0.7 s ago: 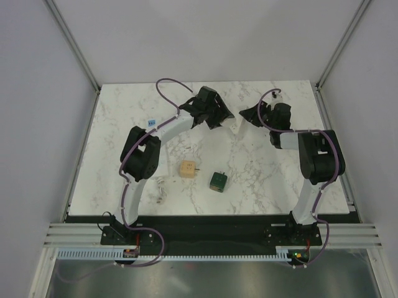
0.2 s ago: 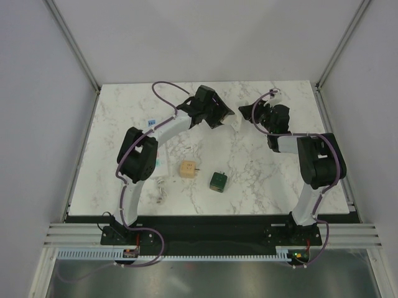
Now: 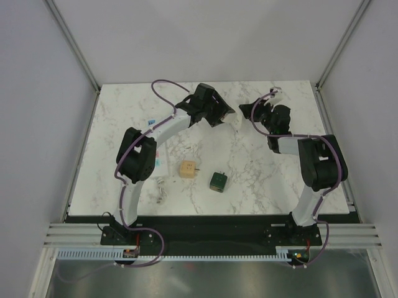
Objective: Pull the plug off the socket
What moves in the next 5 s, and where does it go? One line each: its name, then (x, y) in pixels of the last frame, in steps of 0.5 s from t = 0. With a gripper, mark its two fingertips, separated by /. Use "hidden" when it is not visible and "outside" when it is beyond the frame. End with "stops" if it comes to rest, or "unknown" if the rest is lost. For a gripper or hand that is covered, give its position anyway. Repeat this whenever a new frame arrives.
white cube plug: (228, 118) (223, 122) (219, 125) (217, 126) (215, 126) hidden hidden hidden (247, 176) stops
white triangular socket: (235, 119) (233, 119) (232, 120) (239, 119) (243, 119) (240, 120) stops
robot's left gripper: (225, 121)/(234, 111) (220, 123)/(229, 114) (217, 126)/(226, 117) (214, 126)/(222, 116) (213, 130)/(223, 125) (239, 168)/(252, 170) (240, 177)/(253, 181) (234, 175)/(253, 182) (232, 167)/(252, 174) (194, 180)/(209, 187) (179, 196)/(190, 201)
robot's right gripper: (240, 106)/(245, 106) (238, 108)/(242, 108) (236, 112)/(240, 113) (231, 109)/(237, 109) (245, 112)/(250, 113) (244, 110)/(248, 112) (244, 111)/(248, 113) (244, 112)/(248, 115) (243, 114)/(255, 120) (251, 117)/(268, 123) (244, 157)/(260, 159)

